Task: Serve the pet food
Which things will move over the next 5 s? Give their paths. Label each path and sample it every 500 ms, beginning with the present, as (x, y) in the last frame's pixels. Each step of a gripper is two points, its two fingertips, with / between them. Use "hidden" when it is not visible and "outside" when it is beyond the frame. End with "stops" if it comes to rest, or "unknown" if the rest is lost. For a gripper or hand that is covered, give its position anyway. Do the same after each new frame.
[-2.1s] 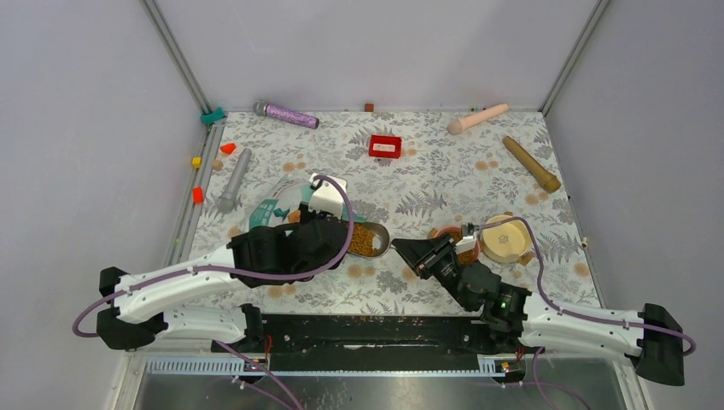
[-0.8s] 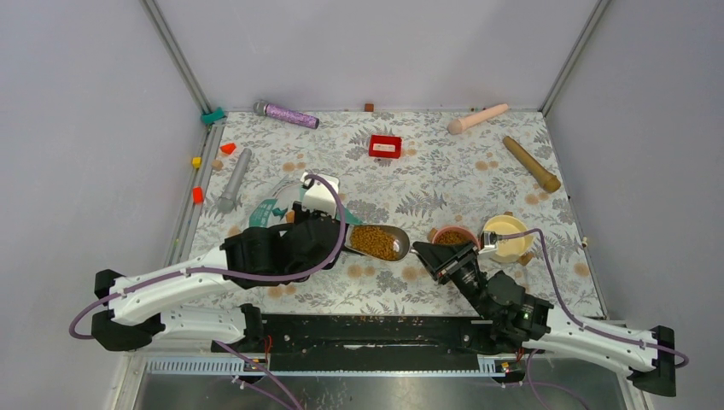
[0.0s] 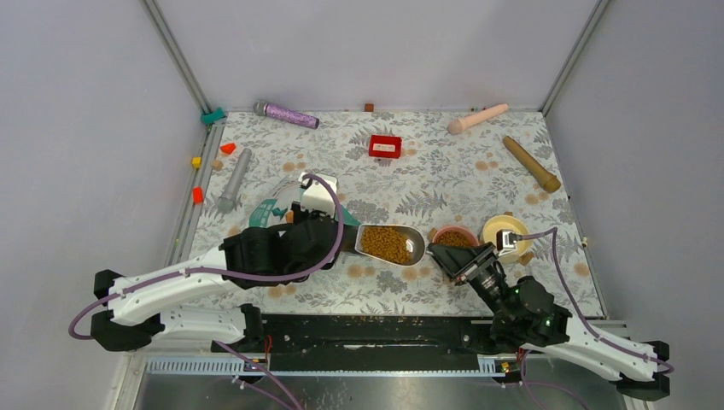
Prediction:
metal scoop: (395, 245) (420, 214) (453, 202) (502, 213) (520, 216) (530, 217) (510, 208) (480, 193) (446, 174) (445, 172) (466, 184)
robot's right gripper: (429, 244)/(428, 245) (454, 223)/(452, 224) (486, 213)/(486, 217) (530, 226)/(531, 231) (560, 234)/(561, 239) (560, 233)/(560, 239) (535, 220)/(538, 226) (510, 204)/(514, 210) (464, 186)/(466, 192) (463, 173)/(463, 177) (482, 187)/(481, 191)

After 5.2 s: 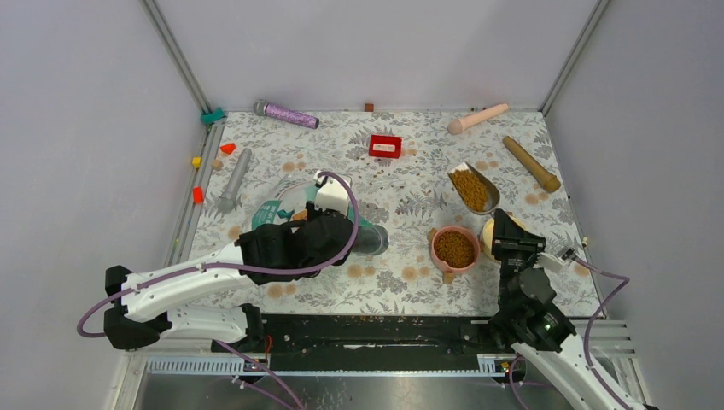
metal scoop: (476, 190) (502, 236) (518, 246) (525, 241) (525, 236) hidden hidden (468, 167) (451, 192) (406, 227) (373, 238)
robot's right gripper: (498, 208)/(498, 213) (525, 249)/(528, 255) (548, 257)/(551, 264) (540, 245)/(545, 252) (533, 237)/(541, 243) (534, 206)/(545, 209) (502, 154)/(510, 160) (496, 171)/(496, 179) (487, 184)/(489, 189) (418, 227)/(424, 227) (402, 218)/(409, 217)

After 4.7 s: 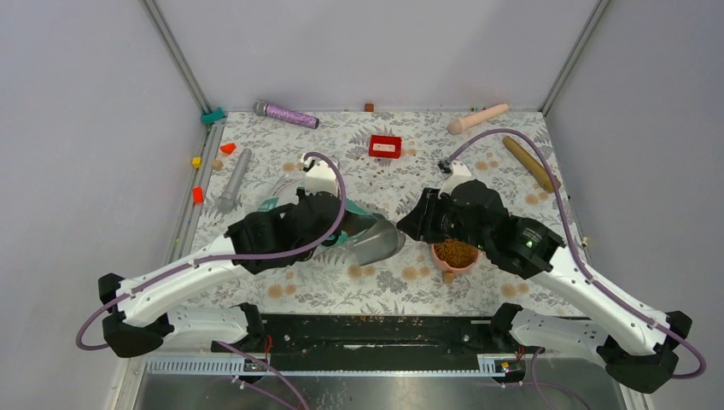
metal scoop: (377, 242) (369, 234) (361, 227) hidden hidden (340, 230) (357, 230) (364, 231) (371, 231) (363, 233) (365, 233)
robot's right gripper: (399, 223)/(406, 223) (410, 210)/(417, 209) (383, 203)/(390, 202) (347, 205)/(355, 203) (338, 218)/(346, 218) (357, 222)/(363, 224) (388, 221)/(391, 224) (396, 222)/(399, 223) (407, 222)/(408, 223) (396, 222)/(397, 224) (400, 220)/(400, 222)

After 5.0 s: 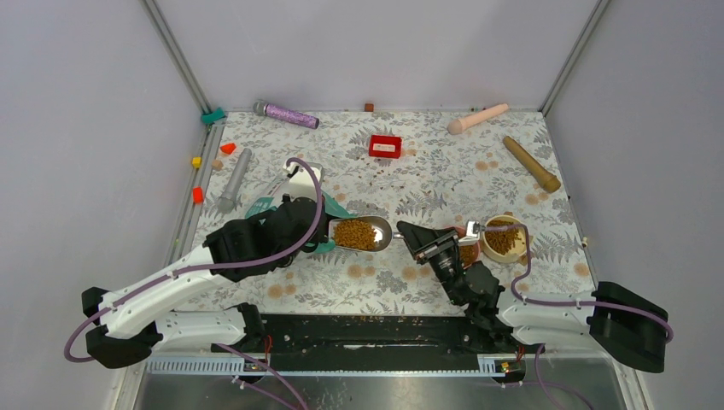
metal scoop: (365, 233) (378, 234) (399, 229) (416, 218) (422, 202) (428, 185) (473, 160) (510, 176) (512, 200) (521, 216) (521, 233)
robot's left gripper: (325, 215)/(325, 215) (324, 214)/(325, 214) (325, 214)/(325, 214) (325, 214)/(325, 214) (328, 215)/(328, 215) (329, 215)/(329, 215) (331, 216)/(332, 217) (336, 218)/(337, 218) stops
robot's right gripper: (400, 220)/(400, 223) (414, 223)/(413, 226) (433, 221)/(433, 224) (465, 218)/(465, 222) (479, 211)/(481, 216) (461, 188)/(462, 193) (509, 171)/(508, 176) (544, 189)/(542, 195) (544, 213)/(543, 219) (554, 227)/(554, 234) (555, 240)/(556, 248)

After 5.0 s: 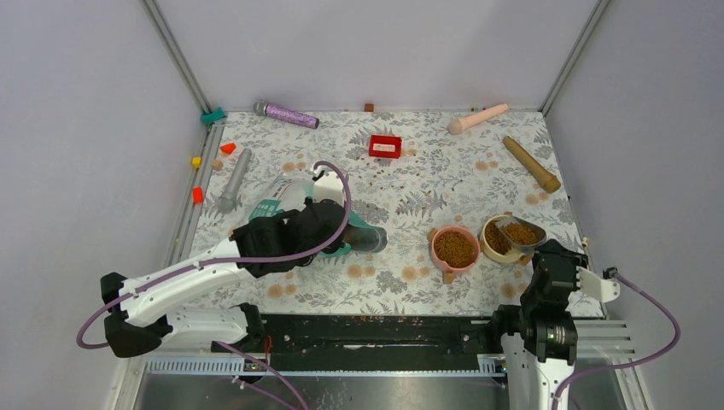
metal scoop: (520, 234) (525, 243) (524, 245) (527, 245) (527, 246) (518, 247) (439, 250) (389, 260) (384, 254) (390, 252) (390, 255)
green pet food bag: (313, 220) (313, 220) (313, 220) (313, 220) (313, 219) (312, 219) (307, 219) (303, 221) (306, 226) (321, 242) (333, 260)
robot's left gripper: (341, 221)/(341, 221) (341, 221)/(341, 221) (341, 220)/(342, 220) (341, 220)/(342, 220) (341, 220)/(341, 220) (336, 217)/(337, 217) (328, 214)/(328, 214) (315, 210)/(316, 210) (313, 212)/(313, 212) (332, 224)/(332, 224) (341, 246)/(342, 246)
robot's right gripper: (554, 240)/(555, 248) (555, 246)/(558, 254) (555, 240)/(558, 248) (562, 237)/(566, 245) (562, 236)/(567, 244) (557, 230)/(563, 238) (477, 203)/(480, 208) (400, 236)/(405, 238) (393, 228)/(421, 228) (379, 263)/(394, 232) (357, 266)/(368, 235)

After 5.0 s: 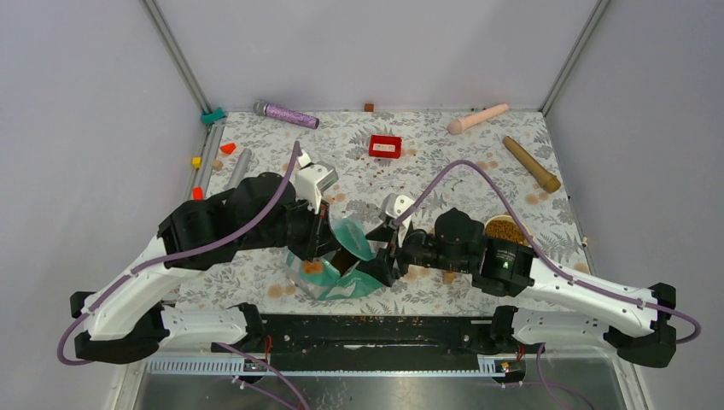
metal scoop: (390, 255) (390, 255) (390, 255) (390, 255) (390, 255) (390, 255) (390, 258) (404, 256) stops
green pet food bag: (334, 262) (337, 253) (337, 251) (332, 260) (324, 274) (324, 274) (330, 269) (345, 266) stops
robot's left gripper: (341, 246)/(341, 246) (305, 215)/(333, 238) (323, 232)/(341, 250) (328, 237)/(329, 237) (306, 266)/(307, 267) (306, 267)/(306, 268) (300, 258)/(308, 287) (317, 270)/(318, 271) (311, 263)/(312, 263) (312, 261)/(312, 262) (312, 255)/(313, 256)
robot's right gripper: (356, 264)/(367, 236) (351, 226)/(355, 222) (352, 211)/(358, 208) (368, 201)/(375, 198) (390, 264)/(392, 219) (362, 290)/(352, 247) (367, 245)/(367, 245) (389, 232)/(389, 232) (378, 249)/(380, 228) (378, 241)/(378, 240) (378, 248)/(377, 232)

